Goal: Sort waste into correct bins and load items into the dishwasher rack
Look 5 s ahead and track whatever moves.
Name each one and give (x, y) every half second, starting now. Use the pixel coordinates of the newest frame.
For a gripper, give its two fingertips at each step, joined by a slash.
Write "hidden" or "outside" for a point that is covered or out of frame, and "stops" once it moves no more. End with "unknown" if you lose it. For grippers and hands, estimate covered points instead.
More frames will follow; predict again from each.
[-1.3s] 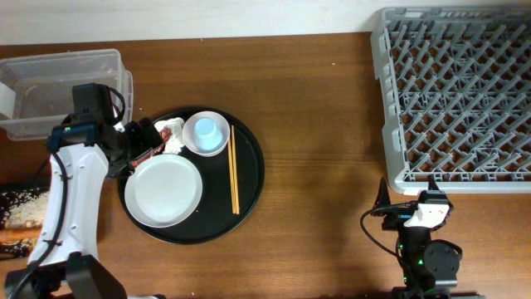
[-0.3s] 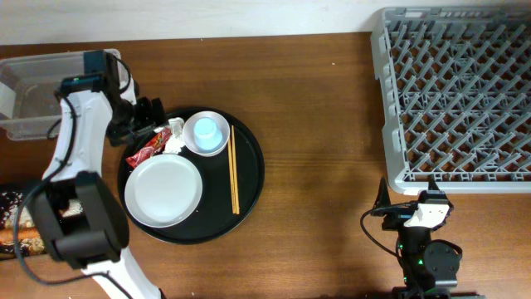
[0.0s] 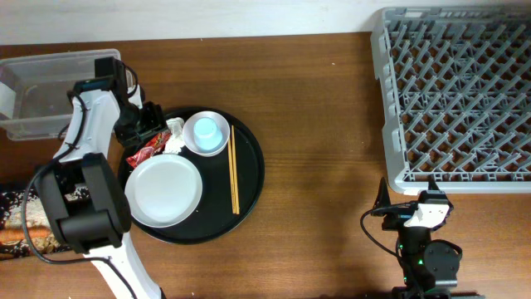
crumpled white napkin: (171, 135) (172, 135) (173, 135) (173, 135) (173, 136) (174, 131) (176, 123) (178, 115) (124, 97) (81, 87) (82, 117)
robot's left gripper: (145, 139)/(169, 129) (150, 134)/(172, 125) (152, 136)/(175, 135) (158, 140)/(171, 141) (165, 140)/(165, 140) (170, 135)/(170, 135) (177, 127)/(177, 127) (174, 115)/(174, 115) (125, 68)/(125, 68) (55, 73)/(56, 73) (62, 92)/(68, 88)

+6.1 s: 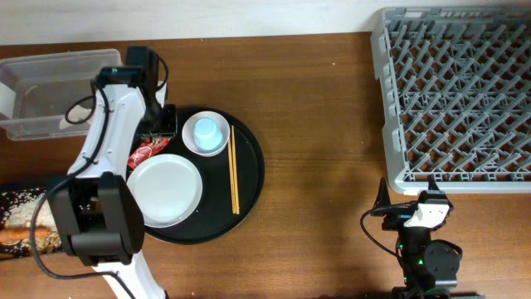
red snack wrapper: (148, 146) (148, 146) (148, 146) (148, 146) (150, 146) hidden hidden hidden (90, 96) hidden hidden
robot's left gripper: (153, 135)/(170, 134) (150, 139)/(166, 139) (156, 138)/(172, 139) (159, 140)/(174, 142) (161, 133)/(172, 134) (167, 136)/(167, 136) (155, 72)/(155, 72) (82, 39)/(82, 39) (49, 77)/(91, 64) (97, 76)/(141, 69) (69, 124)/(103, 96)

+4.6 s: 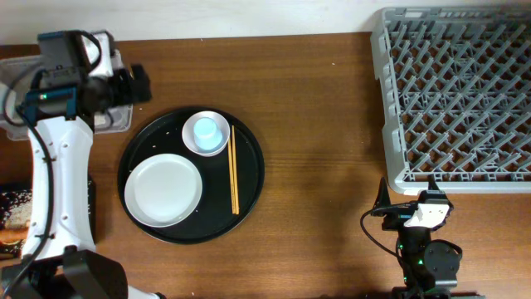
robot's left gripper: (105, 88)/(149, 80) (58, 131)/(88, 99) (45, 140)/(70, 104) stops
robot's right gripper: (388, 179)/(433, 181) (388, 179)/(433, 181) (386, 178)/(429, 179) (361, 194)/(375, 177) (379, 165)/(401, 147) (245, 128)/(284, 112) (190, 130)/(225, 111) (181, 136)/(214, 117) (189, 140)/(220, 123) (190, 137)/(216, 123) (195, 124)/(219, 112)

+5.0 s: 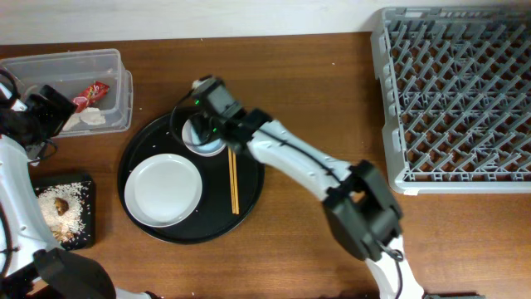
light blue cup: (204, 132) (205, 134) (205, 134) hidden hidden hidden (523, 105) (510, 118) hidden (513, 115) (513, 115)
robot's right gripper: (198, 120)/(221, 109) (201, 91)/(233, 78) (190, 131)/(220, 116) (189, 142)/(215, 128) (194, 136)/(214, 125) (310, 23)/(338, 21) outside (517, 94)/outside (435, 11)/(463, 14) (216, 116)/(242, 105) (183, 152)/(204, 140)

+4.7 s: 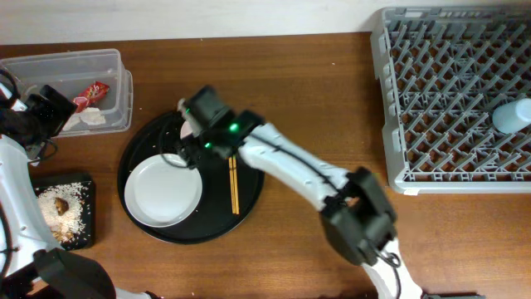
small pale pink bowl: (204, 134) (204, 134) (204, 134) (204, 134) (205, 133) (210, 132) (212, 133) (216, 107) (337, 43) (486, 32) (473, 34)
wooden chopstick: (231, 169) (231, 169) (231, 169) (231, 169) (231, 169) (231, 169) (231, 169) (221, 169) stops
robot's right gripper: (182, 155)/(207, 140) (186, 150)/(206, 138) (191, 152)/(207, 141) (193, 154)/(209, 143) (197, 156)/(210, 146) (200, 155)/(208, 148) (200, 145)/(200, 145) (191, 114)/(191, 114) (341, 20)/(342, 20) (504, 8)/(504, 8) (491, 16)/(491, 16)

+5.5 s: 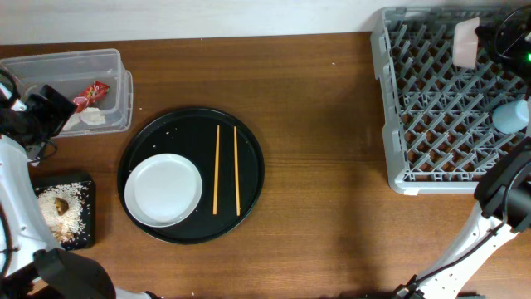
small pale pink bowl: (465, 43) (466, 43) (470, 34) (465, 34) (461, 35) (464, 39) (473, 47) (479, 61) (481, 63) (483, 64) (485, 65)
robot's right gripper: (485, 26)/(485, 26) (485, 26)/(485, 26) (492, 16)/(492, 16) (485, 24)/(485, 24) (481, 14)/(481, 14) (485, 21)/(485, 21) (503, 29)/(503, 30) (526, 46)/(522, 53) outside (463, 35)/(489, 59) (271, 87)/(300, 82)

